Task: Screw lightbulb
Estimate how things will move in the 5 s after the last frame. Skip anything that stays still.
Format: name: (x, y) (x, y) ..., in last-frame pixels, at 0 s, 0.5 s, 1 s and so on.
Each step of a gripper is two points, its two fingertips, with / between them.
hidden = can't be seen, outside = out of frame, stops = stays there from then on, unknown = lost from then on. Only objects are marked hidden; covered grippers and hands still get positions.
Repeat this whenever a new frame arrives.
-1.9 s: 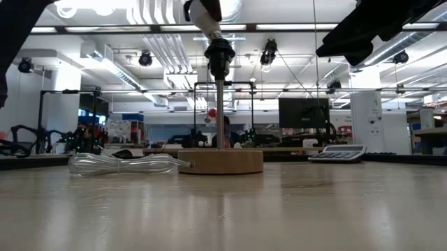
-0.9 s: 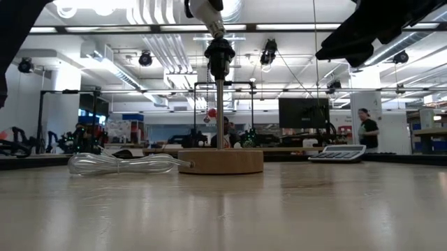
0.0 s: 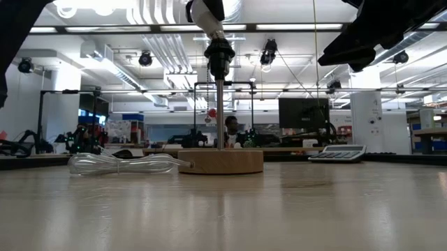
robot's left gripper: (216, 36)/(220, 21) (220, 39)/(225, 23) (221, 38)/(226, 22) (234, 32)/(240, 16) (234, 33)/(241, 16) (234, 25)/(241, 7) outside outside (172, 13)/outside (176, 22)/(178, 11) (178, 32)/(181, 21)
robot's right gripper: (324, 54)/(319, 62) (326, 56)/(320, 65) (327, 60)/(321, 68) (326, 58)/(320, 67) (325, 55)/(319, 65) (326, 55)/(319, 65) (312, 50)/(308, 60) (294, 44)/(294, 55) (290, 31)/(290, 44) (278, 25)/(280, 38) (268, 43)/(271, 55)

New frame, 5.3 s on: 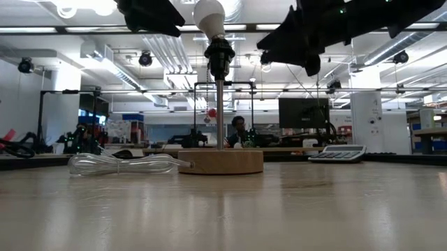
white light bulb: (211, 20) (211, 18) (215, 14) (218, 14) (220, 14) stops
robot's left gripper: (181, 35)/(184, 25) (191, 31)/(196, 22) (201, 21)/(204, 11) (202, 22)/(207, 12) (202, 17)/(207, 7) (213, 20)/(222, 10) (213, 23)/(223, 14) (209, 28)/(220, 20) (208, 29)/(219, 21) (202, 15)/(209, 2) (217, 16)/(226, 3)
robot's right gripper: (257, 47)/(261, 57) (229, 19)/(233, 30) (205, 33)/(210, 42) (205, 34)/(211, 43) (205, 33)/(210, 41) (205, 33)/(211, 42) (207, 35)/(213, 45) (213, 36)/(219, 47) (215, 30)/(220, 41) (216, 31)/(221, 42) (217, 33)/(222, 43)

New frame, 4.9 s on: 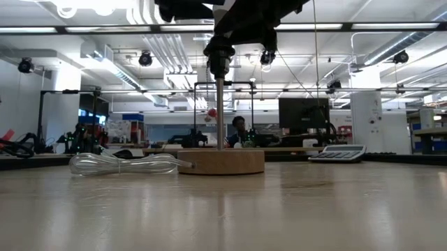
white light bulb: (224, 13) (217, 14) (214, 13) (214, 12) (214, 12) (214, 13) (214, 12) (213, 11) (212, 11) (180, 66) (142, 125)
robot's left gripper: (216, 16)/(224, 3) (216, 21)/(226, 10) (217, 22)/(225, 11) (221, 14)/(228, 2) (221, 12)/outside (203, 8)/outside (194, 31)/(200, 21) (197, 31)/(203, 19) (203, 17)/(209, 3) (198, 13)/outside (200, 21)/(206, 8)
robot's right gripper: (216, 31)/(221, 42) (223, 35)/(228, 46) (234, 18)/(238, 30) (234, 15)/(238, 24) (244, 12)/(246, 18) (243, 14)/(245, 18) (236, 16)/(236, 16) (232, 10)/(232, 11) (230, 6)/(230, 6) (230, 7)/(230, 7) (232, 12)/(232, 12)

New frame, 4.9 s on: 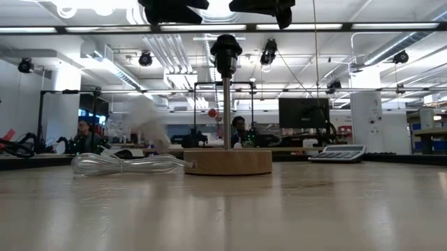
white light bulb: (147, 122) (123, 136) (98, 151) (94, 153) (98, 148) (116, 113) (142, 45) (158, 9) (171, 1) stops
robot's left gripper: (202, 21)/(208, 7) (125, 77)/(126, 70) (95, 120)/(105, 122) (91, 137)/(104, 144) (93, 151)/(100, 159) (111, 115)/(116, 117) (144, 42)/(148, 36) (156, 9)/outside (167, 4)/outside (170, 5)/outside outside
robot's right gripper: (230, 7)/(230, 7) (241, 35)/(241, 35) (240, 34)/(240, 34) (240, 33)/(240, 33) (240, 33)/(240, 33) (241, 36)/(241, 36) (242, 5)/(242, 5) outside outside outside (198, 3)/(198, 4)

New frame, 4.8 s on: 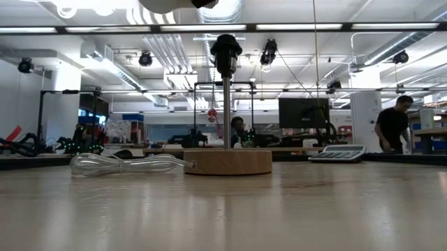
white light bulb: (172, 0) (172, 0) (176, 0) (185, 1) (211, 7) hidden hidden hidden hidden hidden hidden
robot's right gripper: (197, 3)/(197, 3) (201, 6)/(201, 6) (203, 6)/(204, 8) (211, 13)/(212, 14) (251, 15)/(250, 16) outside outside outside outside outside outside

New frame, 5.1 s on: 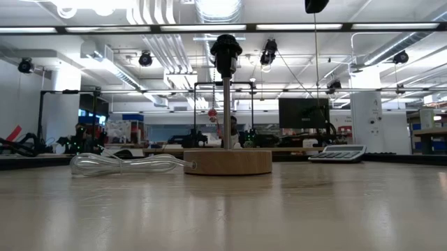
robot's left gripper: outside outside outside (227, 10)/outside (229, 26)/(232, 13) (228, 30)/(231, 15) (224, 31)/(227, 15) (228, 27)/(231, 12) (235, 18)/(238, 1) (235, 8)/outside (194, 8)/outside
robot's right gripper: outside outside outside outside outside outside outside outside outside outside/(254, 0) outside/(255, 10)

